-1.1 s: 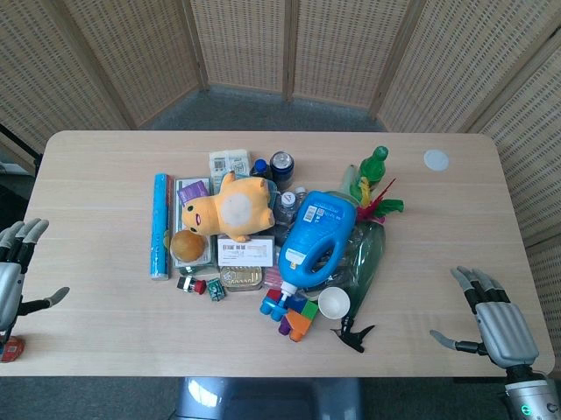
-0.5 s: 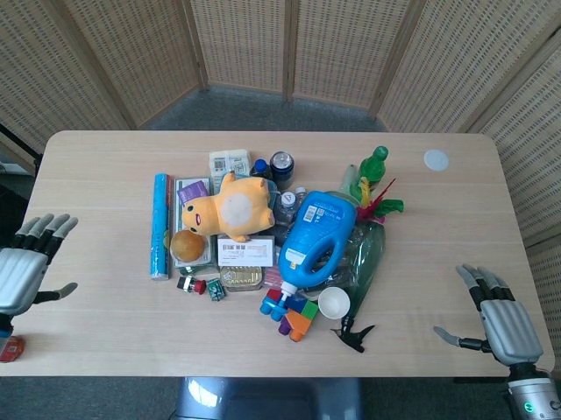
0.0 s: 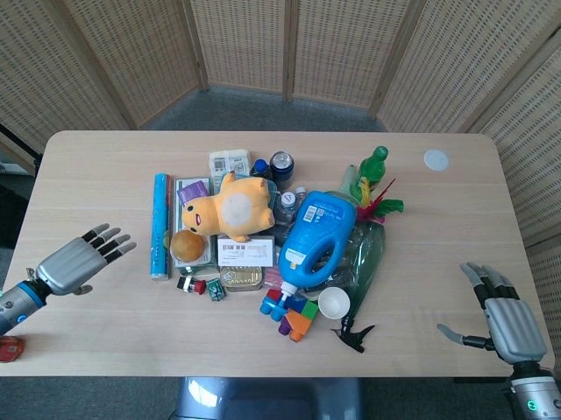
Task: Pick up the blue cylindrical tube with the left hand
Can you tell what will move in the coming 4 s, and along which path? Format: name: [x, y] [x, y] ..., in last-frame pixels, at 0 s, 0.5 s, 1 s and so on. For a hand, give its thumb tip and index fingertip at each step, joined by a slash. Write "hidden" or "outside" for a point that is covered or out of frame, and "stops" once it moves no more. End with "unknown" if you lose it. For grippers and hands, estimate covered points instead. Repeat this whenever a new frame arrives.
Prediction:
blue cylindrical tube: [160, 227] [160, 227] [160, 227] [152, 229] [139, 234] [135, 225] [131, 205] [126, 176] [123, 140]
left robot hand: [91, 288]/[135, 245] [106, 281]/[149, 240] [130, 270]/[167, 236] [144, 266]/[169, 240] [153, 265]/[168, 244] [154, 250]/[164, 234] [157, 210]/[148, 202] [149, 172]/[138, 166] [144, 133]/[133, 127]

